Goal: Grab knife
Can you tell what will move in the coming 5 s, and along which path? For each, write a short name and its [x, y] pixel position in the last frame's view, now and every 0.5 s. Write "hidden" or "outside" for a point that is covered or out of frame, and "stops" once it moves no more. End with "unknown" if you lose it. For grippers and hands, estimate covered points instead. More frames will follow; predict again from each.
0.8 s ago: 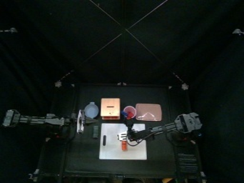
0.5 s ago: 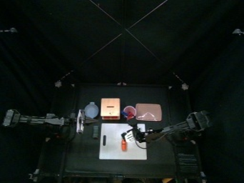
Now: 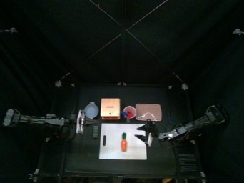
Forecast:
robot's left gripper: [92, 122] [95, 119] stops
robot's right gripper: [139, 134] [144, 128] [144, 129] [144, 126] [141, 121] [134, 123] [132, 121] [129, 119] [127, 119] [128, 117] [128, 115]

